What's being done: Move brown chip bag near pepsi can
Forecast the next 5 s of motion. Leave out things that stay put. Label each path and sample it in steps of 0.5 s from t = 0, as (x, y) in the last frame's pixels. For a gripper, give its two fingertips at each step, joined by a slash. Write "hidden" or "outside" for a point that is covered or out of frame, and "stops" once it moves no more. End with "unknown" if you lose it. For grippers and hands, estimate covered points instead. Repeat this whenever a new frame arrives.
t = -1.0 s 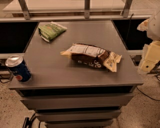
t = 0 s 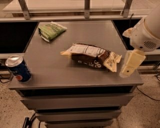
brown chip bag: (92, 56) (91, 56) (91, 56) (90, 56) (88, 56) (89, 55) (85, 52) (78, 48) (72, 44) (65, 44) (57, 44)
robot gripper: (122, 76)/(124, 34) (111, 76)/(112, 39) (99, 76)/(101, 43) (91, 74)/(92, 46) (88, 66)/(90, 48) (88, 63)/(90, 50) (85, 59)/(86, 47) (80, 53)/(81, 42) (76, 48)/(76, 37) (69, 48)/(69, 37) (62, 48)/(62, 36)

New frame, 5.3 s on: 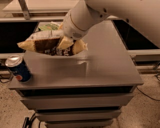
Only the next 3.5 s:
brown chip bag: (52, 43) (50, 46) (48, 49) (49, 52) (51, 56) (51, 58) (52, 59) (52, 59)
robot gripper: (57, 48)/(58, 36) (54, 51)/(55, 39) (52, 54)/(52, 42) (53, 55)/(53, 43) (54, 58)/(53, 42) (58, 62)/(56, 38) (62, 66)/(59, 33) (64, 68)/(61, 30)

